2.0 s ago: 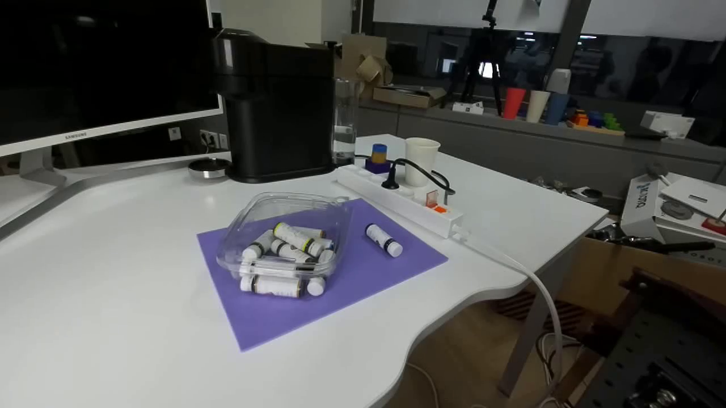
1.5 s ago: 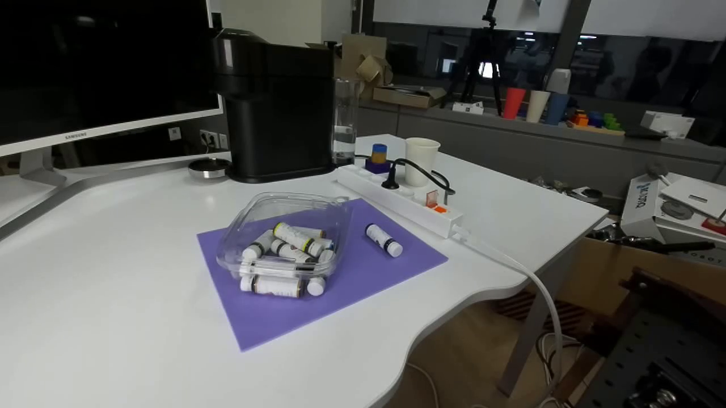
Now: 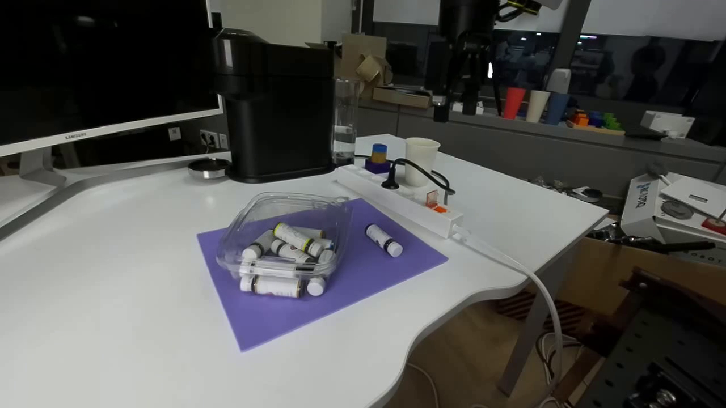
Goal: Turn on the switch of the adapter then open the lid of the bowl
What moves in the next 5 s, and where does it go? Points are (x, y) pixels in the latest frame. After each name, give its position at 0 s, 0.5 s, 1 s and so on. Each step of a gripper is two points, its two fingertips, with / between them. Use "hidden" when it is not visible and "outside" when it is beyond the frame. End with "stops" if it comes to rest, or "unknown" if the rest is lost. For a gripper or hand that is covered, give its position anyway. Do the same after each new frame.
gripper: (467, 113)/(442, 121) (463, 132)/(439, 140) (450, 181)/(440, 185) (438, 195)/(437, 195) (439, 202)/(438, 202) (441, 206)/(440, 206) (443, 208)/(443, 208) (445, 208)/(445, 208) (433, 184)/(430, 185) (410, 149)/(397, 150) (368, 157)/(347, 161)

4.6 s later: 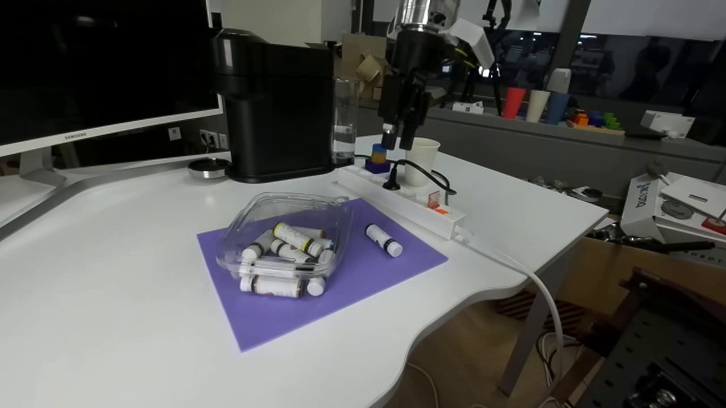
clear plastic lid: (285, 230) (285, 230) (285, 230) (285, 230) (285, 230) (284, 229) (272, 214) (259, 205) (255, 215) (251, 221) (245, 219)
clear plastic bowl with small bottles: (284, 249) (284, 249) (284, 249) (284, 249) (284, 249) (284, 249) (284, 249) (279, 245) (270, 235) (262, 228) (256, 230)
gripper: (403, 149)/(388, 149) (360, 161)/(338, 166) (347, 174)/(324, 181) (351, 202)/(330, 207) (341, 207)/(320, 210) (336, 202)/(316, 200) (345, 189)/(325, 175) (337, 179)/(315, 141) (307, 187)/(283, 161) (284, 194)/(259, 181) (275, 192)/(251, 184)

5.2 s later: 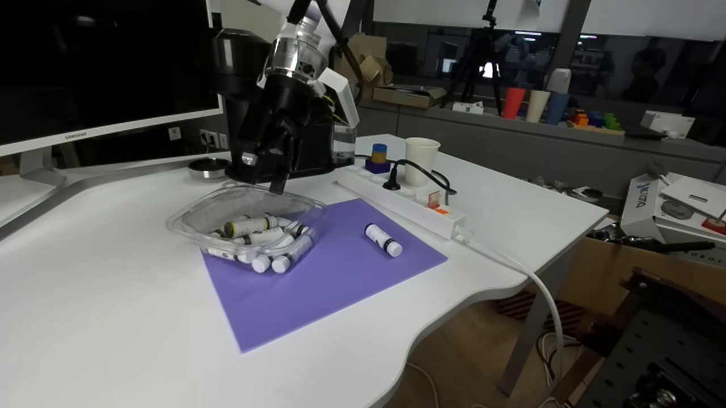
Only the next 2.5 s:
clear plastic lid: (243, 218) (240, 215) (234, 203) (151, 297) (143, 326) (144, 326)
gripper: (276, 195)/(251, 186) (275, 182)/(251, 167) (263, 149)/(243, 115) (239, 151)/(222, 89) (231, 172)/(214, 132) (271, 166)/(264, 165)

